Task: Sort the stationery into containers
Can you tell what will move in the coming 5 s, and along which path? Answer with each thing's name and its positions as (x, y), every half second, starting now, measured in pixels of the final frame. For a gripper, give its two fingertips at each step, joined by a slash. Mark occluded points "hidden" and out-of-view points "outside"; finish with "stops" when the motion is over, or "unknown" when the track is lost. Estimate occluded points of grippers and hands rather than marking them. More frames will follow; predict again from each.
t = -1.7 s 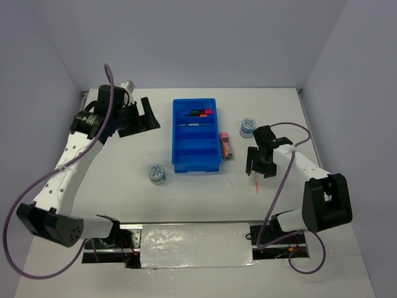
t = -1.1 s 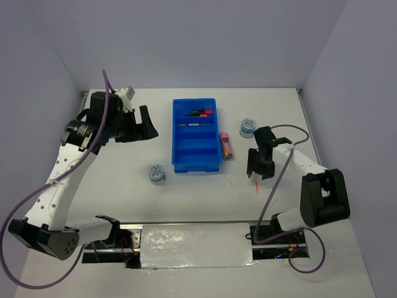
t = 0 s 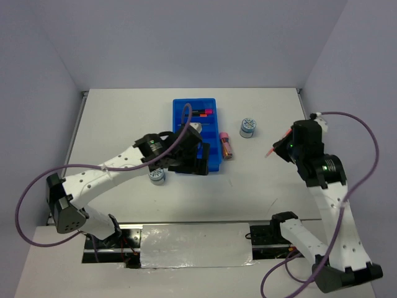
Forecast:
orange pen: (279, 143) (279, 150) (279, 157) (276, 156) (274, 154) (273, 151) (273, 151) (273, 150) (272, 145) (268, 151) (264, 162)
clear pen cap: (230, 183) hidden hidden hidden hidden hidden hidden hidden (212, 195) hidden hidden
robot's left gripper: (185, 170)/(208, 172) (221, 186)/(238, 183) (225, 184)/(236, 181) (229, 182)/(231, 181) (220, 191)/(222, 192) (211, 195)/(216, 201) (201, 190)/(209, 202) (188, 175)/(207, 187) (185, 182)/(206, 172) (200, 196)/(214, 181) (207, 207)/(220, 194)
robot's right gripper: (276, 145)/(276, 145) (282, 158)/(282, 158) (274, 160)/(274, 160) (270, 159)/(270, 159) (270, 156)/(270, 156) (268, 154)/(268, 154) (268, 153)/(268, 153) (268, 152)/(268, 152) (267, 146)/(267, 146) (263, 157)/(263, 157) (259, 166)/(259, 166)

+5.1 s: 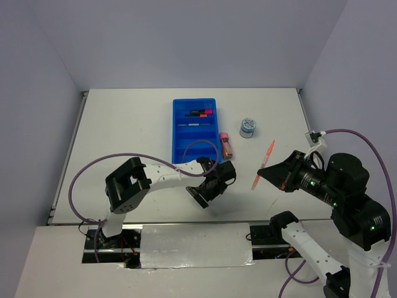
orange pen: (263, 165) (261, 165) (259, 166) (258, 165) (257, 165) (257, 165) (259, 164) (261, 162) (264, 160) (262, 157) (260, 155)
robot's left gripper: (206, 205)/(220, 192) (208, 198)/(220, 186) (204, 198)/(214, 188) (205, 197)/(215, 188) (206, 198)/(215, 189) (207, 197)/(214, 191) (207, 187)/(215, 184) (200, 185)/(212, 187) (197, 186)/(215, 191) (191, 186)/(212, 181) (196, 192)/(213, 179)
robot's right gripper: (258, 168)/(258, 168) (256, 171)/(256, 171) (254, 170)/(254, 170) (253, 169)/(253, 169) (251, 169)/(251, 169) (252, 169)/(252, 169) (253, 168)/(253, 168) (257, 166)/(257, 166) (258, 162)/(258, 162) (254, 159)/(254, 159) (255, 157)/(255, 157)

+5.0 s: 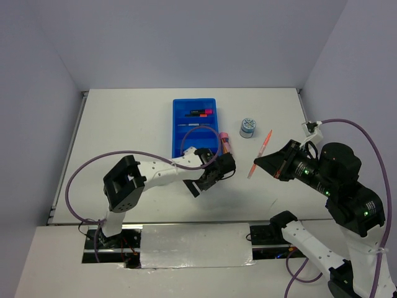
orange pen: (260, 155) (258, 156) (257, 157) (256, 158) (255, 158) (255, 158) (253, 158) (243, 161) (220, 164) (198, 167) (192, 153)
clear pen cap: hidden hidden hidden hidden (203, 194) (203, 194) (203, 194) hidden hidden (187, 110) (186, 118)
robot's left gripper: (196, 192)/(213, 179) (197, 195)/(210, 184) (199, 196)/(208, 188) (199, 195)/(208, 187) (195, 193)/(204, 185) (195, 191)/(204, 185) (200, 189)/(201, 188) (201, 169)/(201, 169) (178, 97)/(178, 97) (185, 105)/(185, 105) (185, 117)/(185, 117)
robot's right gripper: (255, 157)/(255, 157) (253, 159)/(253, 159) (252, 161)/(252, 161) (251, 162)/(251, 162) (251, 162)/(251, 162) (250, 162)/(250, 162) (250, 162)/(250, 162) (242, 164)/(242, 164) (212, 171)/(212, 171) (199, 172)/(199, 172) (192, 154)/(192, 154)

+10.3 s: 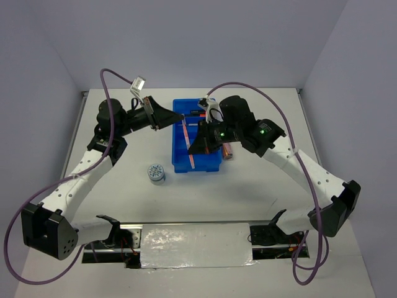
orange pen: (188, 145) (188, 142) (188, 138) (190, 126) (191, 119) (189, 121) (188, 123) (190, 125) (191, 125) stops
clear pen cap: (184, 120) (183, 120) (183, 117) (186, 106) (189, 98) (188, 101) (186, 101) (188, 102) (188, 103) stops
robot's left gripper: (183, 117)/(183, 117) (182, 117)/(182, 117) (182, 116)/(182, 116) (181, 113)/(183, 113) (184, 118)/(188, 121) (189, 113)/(190, 116) (192, 116)/(192, 117) (192, 117)/(193, 118) (189, 102)/(192, 107) stops
robot's right gripper: (189, 150)/(189, 150) (189, 147)/(189, 147) (188, 141)/(188, 141) (188, 137)/(188, 137) (192, 124)/(192, 124) (190, 128)/(190, 128) (185, 132)/(187, 128) (181, 132)/(182, 131) (182, 134)/(183, 133) (184, 136)/(185, 135) (184, 137)/(185, 136)

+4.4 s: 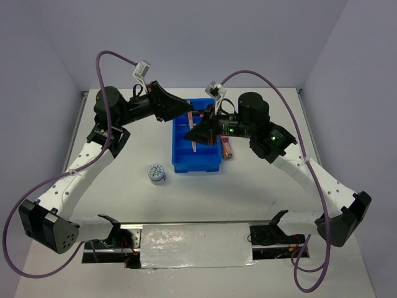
orange pen: (192, 127) (192, 128) (192, 129) (190, 126) (187, 120) (187, 120) (190, 124) (196, 117) (198, 114) (197, 119) (195, 119)
clear pen cap: (189, 105) (188, 106) (188, 107) (185, 105) (180, 100) (182, 100) (188, 104) (199, 99) hidden hidden hidden
robot's left gripper: (191, 104)/(193, 106) (190, 103)/(193, 106) (189, 103)/(190, 104) (188, 103)/(188, 103) (183, 97)/(183, 97) (183, 99)/(184, 99) (186, 99)/(194, 100) (129, 91)/(149, 80) (126, 130)/(146, 121) (124, 137)/(145, 129) (122, 138)/(143, 130)
robot's right gripper: (184, 136)/(185, 135) (184, 137)/(185, 136) (185, 138)/(186, 137) (184, 135)/(185, 134) (178, 126)/(180, 125) (181, 125)/(182, 124) (183, 133)/(184, 132) (191, 122)/(193, 122) (198, 112)/(199, 113) (198, 117)/(199, 119) (195, 117)/(196, 119)

